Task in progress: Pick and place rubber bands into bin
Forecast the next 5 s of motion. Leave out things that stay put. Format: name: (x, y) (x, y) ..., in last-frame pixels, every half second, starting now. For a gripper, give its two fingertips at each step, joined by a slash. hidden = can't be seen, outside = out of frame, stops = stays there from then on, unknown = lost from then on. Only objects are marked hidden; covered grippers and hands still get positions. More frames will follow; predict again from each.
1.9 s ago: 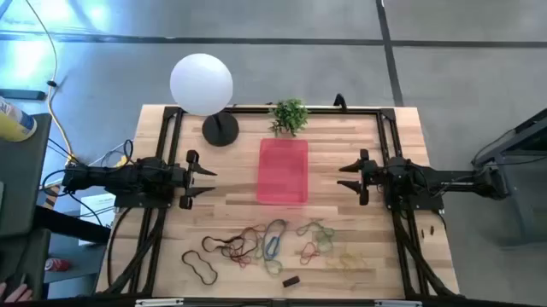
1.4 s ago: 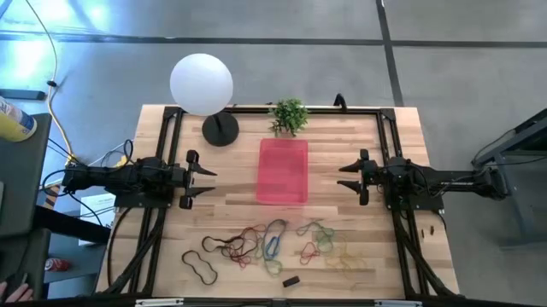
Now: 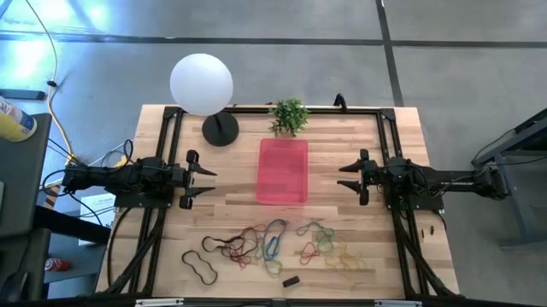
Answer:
robot's left gripper: (217, 177)/(216, 189) (217, 181)/(213, 191) (218, 170)/(217, 180) (216, 161)/(217, 170) (217, 184)/(212, 193) (214, 201)/(208, 209) (217, 219)/(212, 230) (216, 227)/(213, 239) (217, 230)/(214, 241) (218, 230)/(215, 241) (220, 236)/(218, 241)
robot's right gripper: (337, 181)/(338, 170) (337, 181)/(338, 170) (340, 169)/(339, 163) (344, 154)/(343, 151) (362, 149)/(356, 143) (325, 167)/(323, 156) (325, 171)/(326, 160) (347, 177)/(350, 167) (340, 183)/(343, 173) stops

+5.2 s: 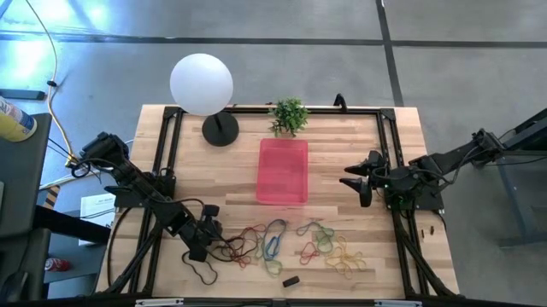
black rubber band: (224, 244) (229, 244) (247, 216) (266, 186) (285, 156) (288, 156) (289, 159) (288, 165) stops
robot's left gripper: (220, 238)/(219, 239) (233, 228)/(233, 228) (264, 172)/(264, 172) (279, 146)/(279, 146) (286, 147)/(286, 147) (287, 147)/(287, 147) (290, 140)/(292, 150) (288, 143)/(288, 155) (269, 202)/(264, 210) (237, 235)/(231, 244) (239, 229)/(235, 238)
robot's right gripper: (340, 179)/(343, 170) (340, 179)/(344, 169) (340, 179)/(344, 170) (340, 175)/(344, 165) (340, 171)/(344, 162) (340, 171)/(344, 162) (339, 172)/(344, 163) (339, 172)/(344, 163) (340, 174)/(344, 165) (341, 176)/(344, 167) (341, 214)/(341, 203)

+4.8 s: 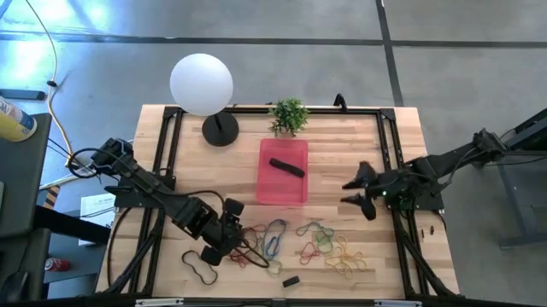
robot's left gripper: (239, 231)/(235, 240) (241, 222)/(238, 231) (229, 210)/(226, 218) (228, 208)/(225, 216) stops
robot's right gripper: (340, 200)/(340, 190) (333, 231)/(332, 220) (326, 233)/(327, 223) (325, 231)/(327, 221) (323, 234)/(325, 223) (324, 232)/(325, 229) (323, 231)/(323, 231) (323, 230)/(323, 230) (327, 230)/(327, 230) (329, 229)/(329, 229) (341, 211)/(341, 211)

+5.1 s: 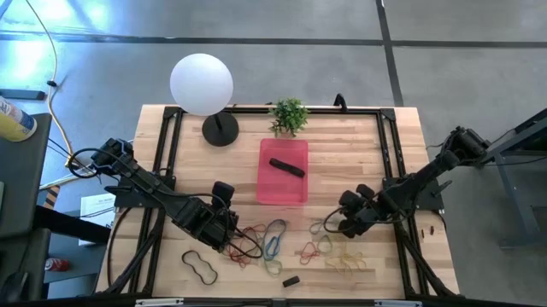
green rubber band: (332, 223) (332, 223) (334, 221) (335, 221) (332, 221) (328, 223) (325, 210) (322, 189) (317, 169) (302, 158) (296, 153)
robot's left gripper: (230, 205)/(227, 213) (230, 205)/(227, 213) (230, 205)/(227, 213) (230, 204)/(228, 213) (231, 203)/(228, 211) (232, 201)/(230, 209) (232, 201)/(230, 209) (233, 200)/(231, 208) (235, 199)/(233, 207) stops
robot's right gripper: (341, 210)/(341, 210) (338, 213)/(339, 211) (342, 212)/(343, 209) (343, 212)/(344, 210) (340, 213)/(340, 212) (330, 217)/(330, 217) (325, 223)/(325, 223) (322, 205)/(322, 205) (309, 160)/(309, 160) (297, 149)/(297, 149) (297, 147)/(297, 147)

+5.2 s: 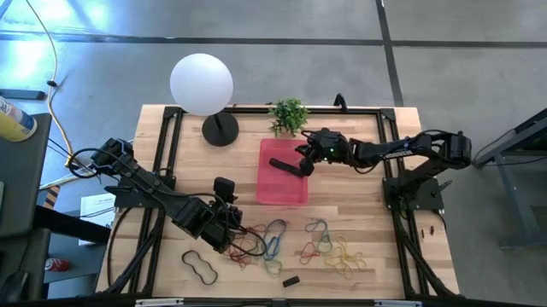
gray-green rubber band: (317, 230) (317, 230) (317, 230) (317, 230) (317, 230) (317, 230) (317, 230) (317, 230) (318, 228) (319, 221) (311, 179)
robot's left gripper: (237, 197)/(236, 206) (237, 197)/(236, 206) (245, 217)/(241, 226) (242, 226)/(238, 234) (241, 225)/(237, 234) (242, 222)/(238, 231) (241, 222)/(237, 230) (241, 221)/(237, 229) (242, 221)/(237, 229) (243, 218)/(239, 226) (244, 216)/(240, 224)
robot's right gripper: (296, 149)/(297, 148) (294, 154)/(297, 149) (307, 188)/(307, 182) (328, 211)/(328, 204) (328, 231)/(327, 223) (325, 250)/(324, 242) (326, 248)/(325, 240) (325, 244)/(325, 243) (324, 242)/(324, 242) (321, 220)/(321, 220) (314, 181)/(314, 181)

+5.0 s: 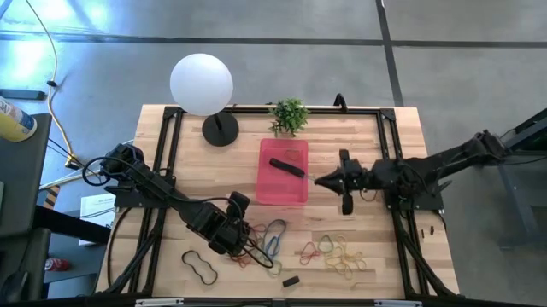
gray-green rubber band: (311, 179) (308, 173) (294, 165) (288, 165) (285, 171) (285, 178) stops
robot's left gripper: (244, 216)/(240, 224) (247, 208)/(243, 216) (251, 194)/(249, 203) (236, 166)/(236, 176) (233, 154)/(235, 164) (236, 160)/(239, 170) (244, 187)/(243, 197) (239, 202)/(234, 210) (238, 208)/(235, 217) (249, 209)/(247, 219) (246, 208)/(245, 217)
robot's right gripper: (314, 181)/(314, 181) (310, 157)/(310, 157) (294, 157)/(294, 157) (285, 156)/(285, 156) (284, 160)/(285, 159) (285, 169)/(287, 164) (290, 188)/(289, 181) (306, 221)/(307, 215) (323, 232)/(325, 225) (333, 233)/(334, 225) (328, 242)/(328, 235)

